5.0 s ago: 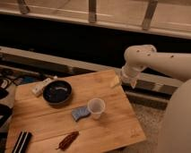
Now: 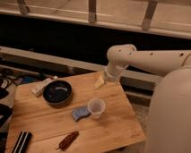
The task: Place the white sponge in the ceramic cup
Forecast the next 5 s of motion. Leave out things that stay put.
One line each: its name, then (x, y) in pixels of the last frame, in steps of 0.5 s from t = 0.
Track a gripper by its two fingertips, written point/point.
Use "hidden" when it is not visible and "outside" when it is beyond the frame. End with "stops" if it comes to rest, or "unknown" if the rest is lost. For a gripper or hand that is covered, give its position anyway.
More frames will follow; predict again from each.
robot's right gripper: (96, 89)/(114, 84) (88, 93)/(104, 88) (84, 100)/(101, 93) (80, 99)/(97, 91) (76, 98)/(92, 89) (76, 103)/(91, 96) (75, 106)/(89, 100) (75, 106)/(89, 100) (73, 107)/(87, 101) (72, 109)/(85, 103) (73, 112)/(86, 107)

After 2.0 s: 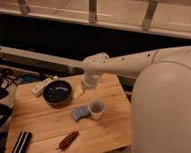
blue sponge: (81, 113) (81, 113) (81, 113) (81, 113) (81, 113) (81, 113) (81, 113) (81, 113) (81, 113) (81, 113) (76, 117)
robot's right gripper: (76, 98)/(92, 89) (76, 103)/(91, 96) (75, 106)/(89, 100) (75, 106)/(89, 100) (73, 107)/(87, 101) (72, 109)/(85, 103) (73, 112)/(86, 107) (73, 113)/(87, 108) (73, 113)/(87, 108) (74, 113)/(87, 109) (79, 112)/(82, 111)

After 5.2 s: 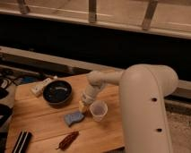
blue sponge: (74, 118) (73, 117) (73, 116) (73, 116) (73, 116) (73, 116) (73, 115) (72, 114) (71, 114) (71, 114) (69, 116)
robot's right gripper: (80, 112)/(81, 112) (79, 112)/(79, 112) (77, 108)/(78, 108) (79, 103)/(80, 103) (74, 107)/(81, 104) (69, 112)/(82, 107) (68, 113)/(81, 108) (68, 112)/(81, 106) (67, 111)/(80, 105) (66, 113)/(78, 108) (65, 114)/(77, 110)

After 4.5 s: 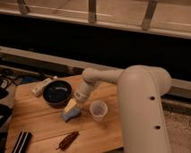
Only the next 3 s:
blue sponge: (71, 114) (69, 116) (66, 117) (65, 118) stops
robot's right gripper: (66, 113)/(78, 108) (65, 114)/(77, 110) (68, 114)/(73, 112) (70, 113)/(73, 112) (65, 114)/(75, 108) (63, 116)/(76, 108) (63, 117)/(75, 109)

